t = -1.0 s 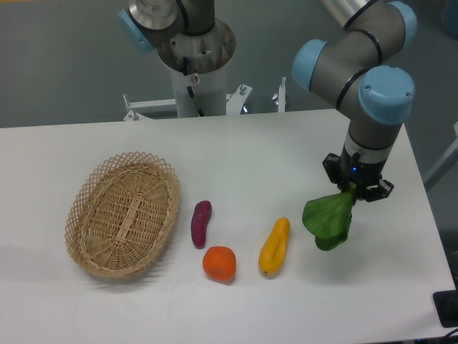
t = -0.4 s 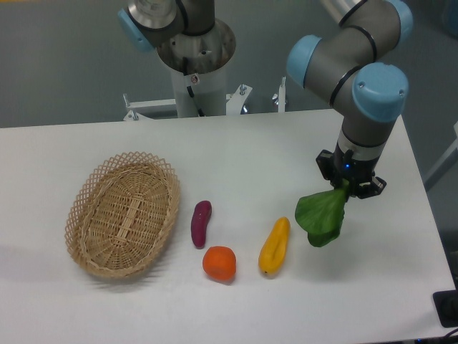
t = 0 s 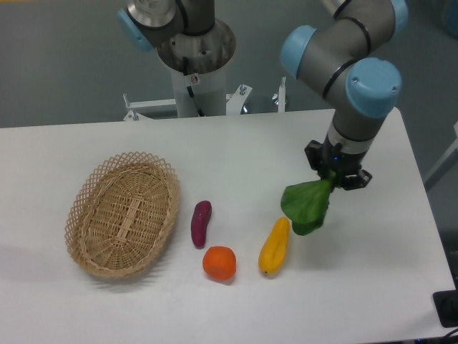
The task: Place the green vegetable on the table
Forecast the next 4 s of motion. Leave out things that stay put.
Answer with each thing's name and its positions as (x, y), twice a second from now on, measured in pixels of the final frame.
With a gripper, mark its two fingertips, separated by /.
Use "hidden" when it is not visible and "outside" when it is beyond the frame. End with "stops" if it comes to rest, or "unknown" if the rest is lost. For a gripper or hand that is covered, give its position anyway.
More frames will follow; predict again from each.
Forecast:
green bok choy: (313, 201) (283, 186) (265, 170) (238, 156) (219, 151) (213, 160) stops
gripper: (332, 185)/(326, 182) (300, 175)/(296, 171) (283, 162)/(280, 158) (254, 151)/(251, 145) (232, 146)/(227, 136) (230, 157)/(216, 128) (245, 164)/(229, 134) (282, 184)/(260, 155) (320, 203)/(292, 175)

